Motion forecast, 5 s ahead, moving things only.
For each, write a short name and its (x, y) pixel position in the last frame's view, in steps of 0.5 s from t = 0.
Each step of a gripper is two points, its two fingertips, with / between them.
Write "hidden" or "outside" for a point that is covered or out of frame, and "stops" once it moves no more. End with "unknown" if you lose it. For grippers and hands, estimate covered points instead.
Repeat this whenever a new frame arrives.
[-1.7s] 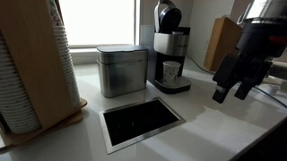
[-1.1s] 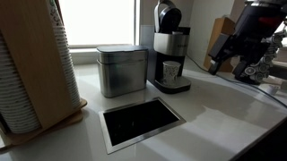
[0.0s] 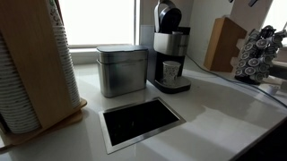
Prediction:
gripper: (249, 7)/(230, 3) (247, 6)/(228, 3) outside outside outside outside outside outside (184, 0)/outside (183, 1)/(170, 1) (178, 4)/(165, 3)

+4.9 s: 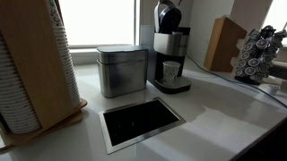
black and silver coffee maker lid: (169, 17) (169, 17) (170, 18) (172, 19) (173, 21) (174, 21) (174, 22) (174, 22) (173, 24) (173, 27) (173, 30)
gripper: (179, 4)/(166, 3) (177, 6)/(164, 4) (179, 6)/(167, 2) (180, 9)/(168, 5) (183, 12)/(171, 7) (183, 13)/(172, 9) (178, 23)/(165, 17) (177, 22)/(164, 16) (170, 32)/(156, 27) (169, 33)/(156, 28) (174, 32)/(157, 30)

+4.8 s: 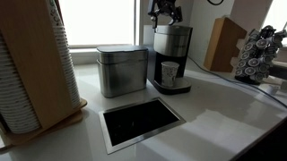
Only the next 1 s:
gripper: (171, 32)/(156, 29) (182, 32)/(164, 32) (194, 18)/(175, 18)

